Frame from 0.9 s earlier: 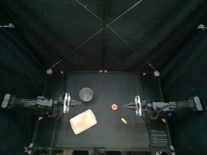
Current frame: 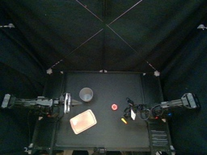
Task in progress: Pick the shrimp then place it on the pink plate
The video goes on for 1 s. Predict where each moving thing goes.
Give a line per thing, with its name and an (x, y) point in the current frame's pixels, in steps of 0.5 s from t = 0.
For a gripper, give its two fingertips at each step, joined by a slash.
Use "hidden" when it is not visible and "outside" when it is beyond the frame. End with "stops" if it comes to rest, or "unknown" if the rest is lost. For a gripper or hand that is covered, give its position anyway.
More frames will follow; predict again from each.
right gripper: (123, 116)/(124, 113) (129, 120)/(127, 113) (130, 122)/(127, 114)

